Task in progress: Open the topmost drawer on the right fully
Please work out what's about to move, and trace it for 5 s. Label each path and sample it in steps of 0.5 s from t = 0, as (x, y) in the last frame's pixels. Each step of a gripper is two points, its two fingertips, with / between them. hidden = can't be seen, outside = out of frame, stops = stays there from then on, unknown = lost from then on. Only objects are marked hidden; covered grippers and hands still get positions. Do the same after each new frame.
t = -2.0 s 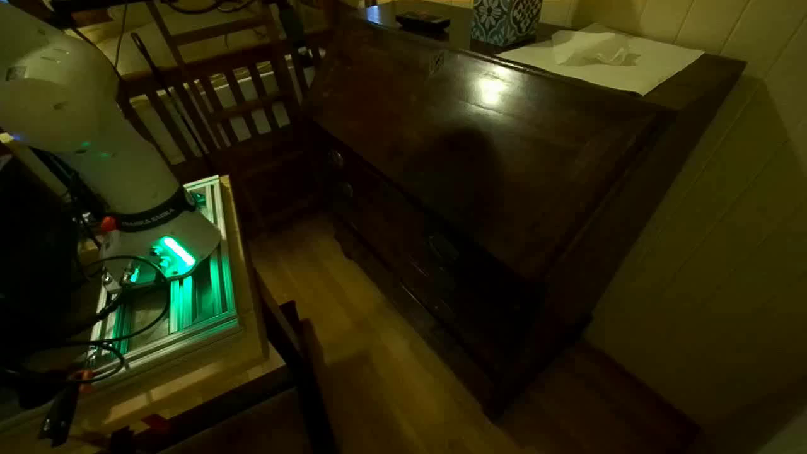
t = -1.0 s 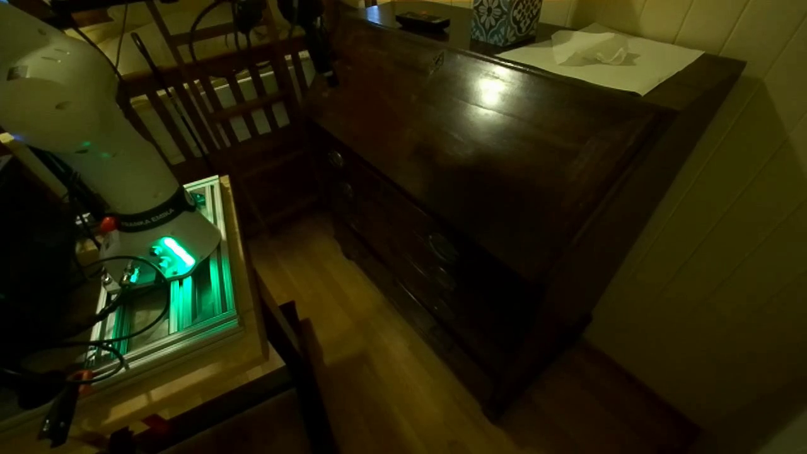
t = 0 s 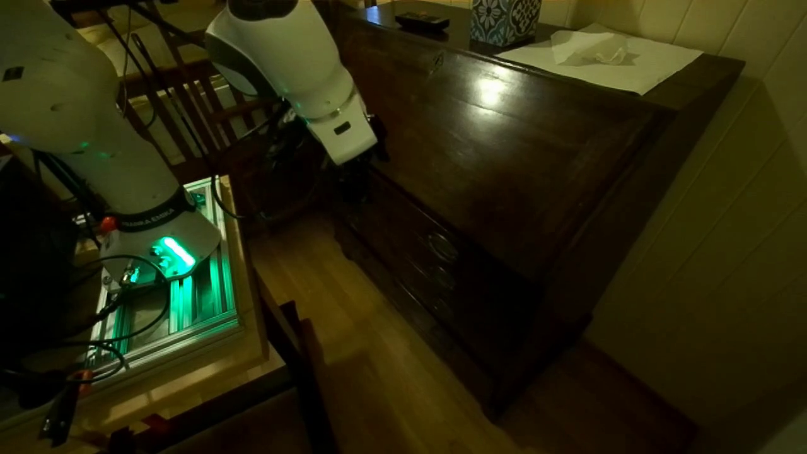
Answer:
gripper: (369, 200)/(384, 162) (371, 198)/(386, 159) (378, 232)/(397, 192) (400, 256)/(416, 219) (400, 276)/(416, 242) (401, 275)/(417, 241) (408, 279)/(425, 247) (417, 284)/(435, 253) (422, 287)/(439, 258) stops

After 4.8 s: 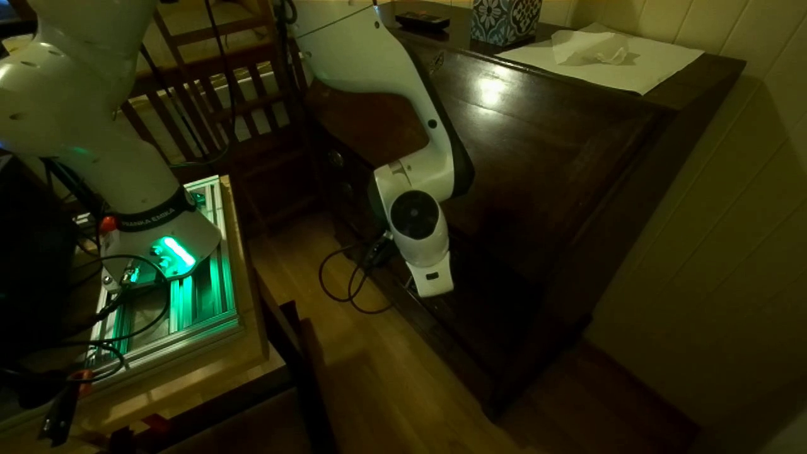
gripper: (423, 288)/(440, 260) (423, 284)/(439, 259) (422, 279)/(433, 262) (418, 279)/(432, 258) (423, 272)/(436, 250) (427, 268)/(438, 248) (430, 265)/(437, 252) (434, 266)/(436, 263) (428, 274)/(428, 274) (390, 291)/(390, 291) (395, 282)/(398, 275)

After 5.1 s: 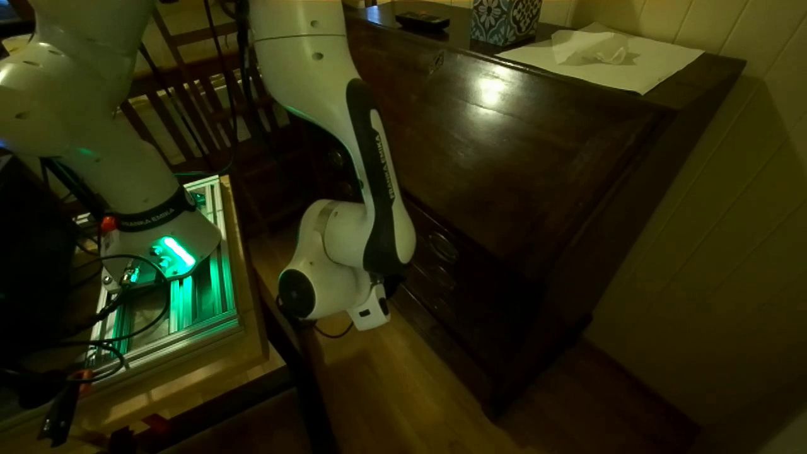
gripper: (400, 277)/(404, 265) (406, 275)/(413, 249) (405, 275)/(415, 242) (410, 273)/(416, 242) (415, 273)/(418, 246) (425, 269)/(426, 245) (435, 263)/(436, 249) (437, 263)/(438, 254) (437, 259)/(438, 257) (435, 260)/(435, 258) (423, 254)/(423, 253)

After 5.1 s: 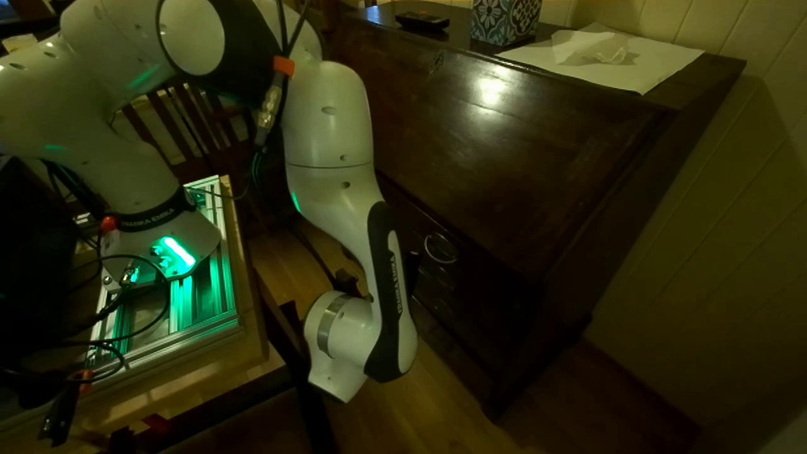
gripper: (418, 252)/(418, 250) (407, 247)/(407, 245) (401, 261)/(401, 248) (410, 273)/(410, 246) (430, 268)/(431, 244) (433, 255)/(434, 245) (434, 252)/(434, 250) (432, 254)/(432, 252) (428, 257)/(428, 255) (421, 260)/(422, 258) (420, 260)/(420, 258)

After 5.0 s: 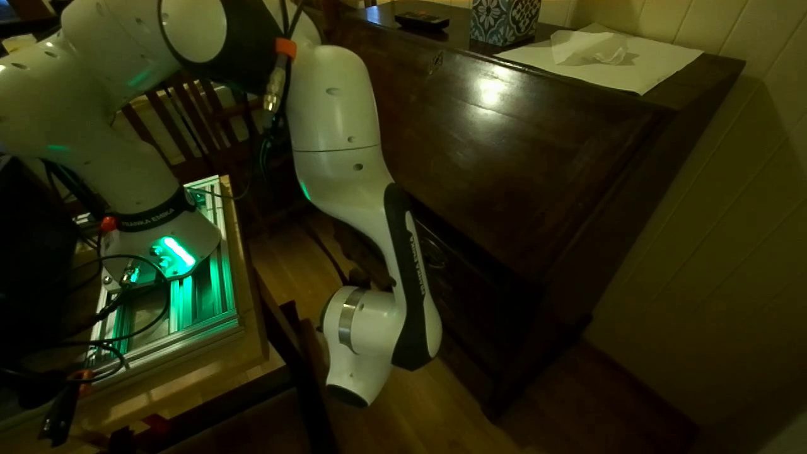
gripper: (420, 260)/(420, 258) (420, 259)/(421, 257) (420, 260)/(421, 258) (415, 263)/(415, 261) (414, 264)/(414, 262) (413, 264)/(413, 262) (342, 306)/(342, 304) (336, 316)/(337, 311) (362, 305)/(365, 284) (392, 284)/(394, 258) (402, 261)/(402, 246)

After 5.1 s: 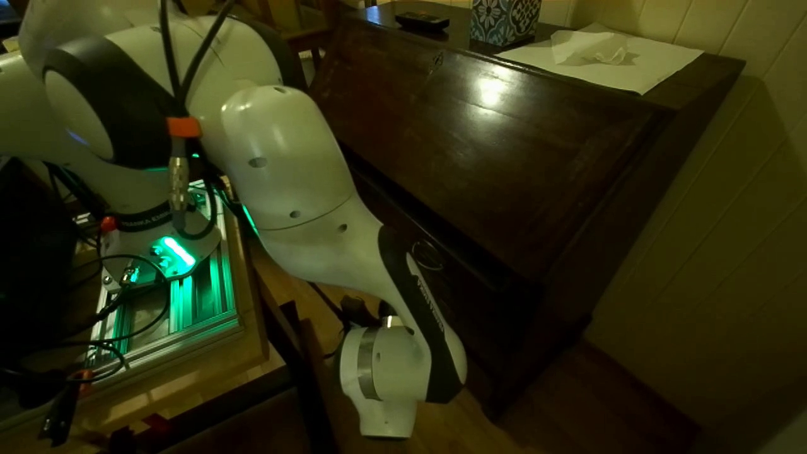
gripper: (403, 261)/(403, 246) (403, 269)/(404, 254) (413, 268)/(414, 256) (416, 263)/(417, 254) (415, 259)/(415, 258) (412, 260)/(412, 258) (409, 262)/(410, 260) (409, 263)/(410, 262) (409, 267)/(409, 265) (409, 267)/(409, 265) (396, 273)/(396, 272)

